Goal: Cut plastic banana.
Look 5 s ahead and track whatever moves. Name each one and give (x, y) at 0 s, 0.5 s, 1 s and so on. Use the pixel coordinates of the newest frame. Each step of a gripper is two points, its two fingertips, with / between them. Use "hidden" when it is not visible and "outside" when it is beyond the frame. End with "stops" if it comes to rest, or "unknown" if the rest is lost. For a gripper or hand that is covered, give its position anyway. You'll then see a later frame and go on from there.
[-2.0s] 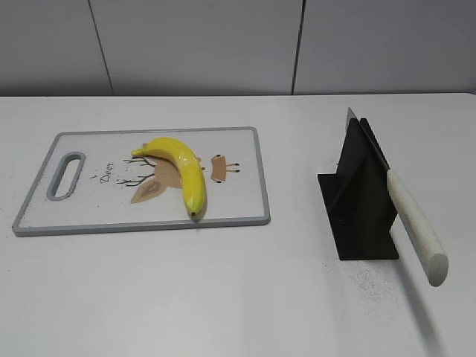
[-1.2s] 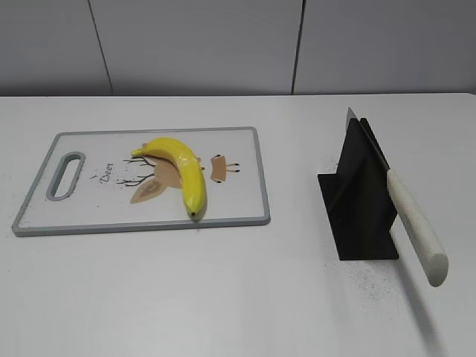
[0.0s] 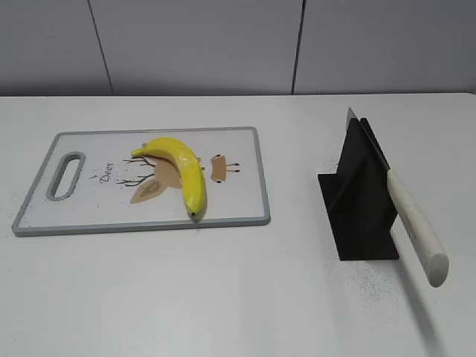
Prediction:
white-handled knife: (391, 187) (391, 187) (391, 187) (391, 187) (391, 187) (391, 187) (392, 188) (392, 188) (402, 182) (420, 154) (436, 93)
robot's right gripper: outside outside outside (468, 197)/outside (401, 220)/(438, 225) (381, 218)/(418, 217) (393, 239)/(429, 238) (400, 243)/(418, 243) (406, 224)/(425, 225) (426, 197)/(445, 198) (451, 136)/(471, 137)

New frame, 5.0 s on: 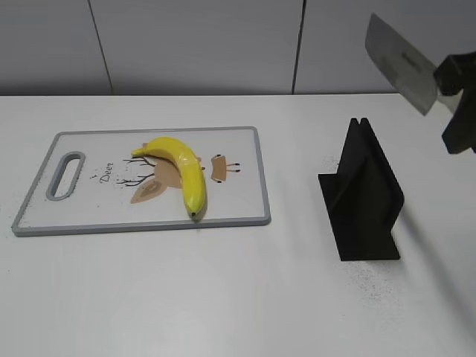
white-handled knife: (436, 93) (389, 22) (301, 18) (239, 46) (210, 65) (201, 69) (206, 86) (212, 136) (210, 141) (204, 87) (203, 73)
robot's left gripper: outside outside outside outside/(32, 30) (121, 52)/(124, 81) (130, 71)/(132, 84) (140, 93)/(140, 94) (158, 158)/(158, 158) (154, 161)/(154, 161) (136, 107)/(136, 107) (134, 84)/(136, 98)
robot's right gripper: (451, 136)/(471, 137) (403, 31)/(419, 26) (335, 50)/(342, 42) (291, 68)/(293, 58) (263, 86)/(262, 77) (256, 83)/(255, 74) (261, 87)/(260, 78) (267, 149)/(266, 142) (261, 141)/(261, 133) (257, 89)/(258, 78) (257, 84)/(258, 73)

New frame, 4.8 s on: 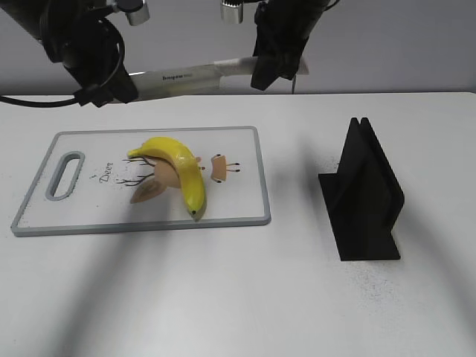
white-handled knife: (203, 77) (203, 68) (215, 64) (262, 56) (313, 47) (363, 39) (386, 71) (407, 104) (423, 134) (412, 142) (402, 150)
robot's left gripper: (133, 97)/(133, 97) (134, 57)/(145, 94) outside/(122, 4) outside/(23, 34) outside outside outside stops
robot's right gripper: (258, 84)/(258, 72) (257, 83)/(258, 74) (264, 79)/(266, 70) (297, 47)/(304, 40) (319, 29)/(332, 27) (372, 69)/(389, 68) (401, 145)/(418, 144) (426, 168)/(445, 167) (434, 178)/(453, 180) (419, 179)/(438, 181) (406, 188)/(424, 190)

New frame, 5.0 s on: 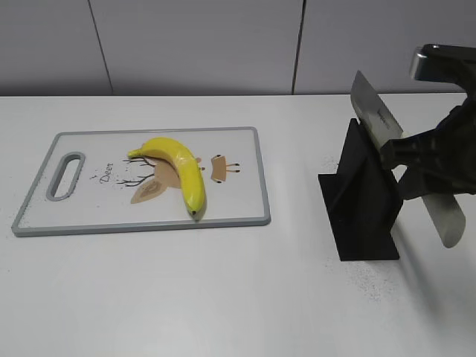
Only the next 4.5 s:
white-handled knife: (401, 151) (394, 164) (388, 172) stops
robot's right gripper: (405, 189)/(423, 190) (397, 207)/(414, 208) (380, 208)/(426, 211) (406, 132)/(466, 122) outside outside outside stops

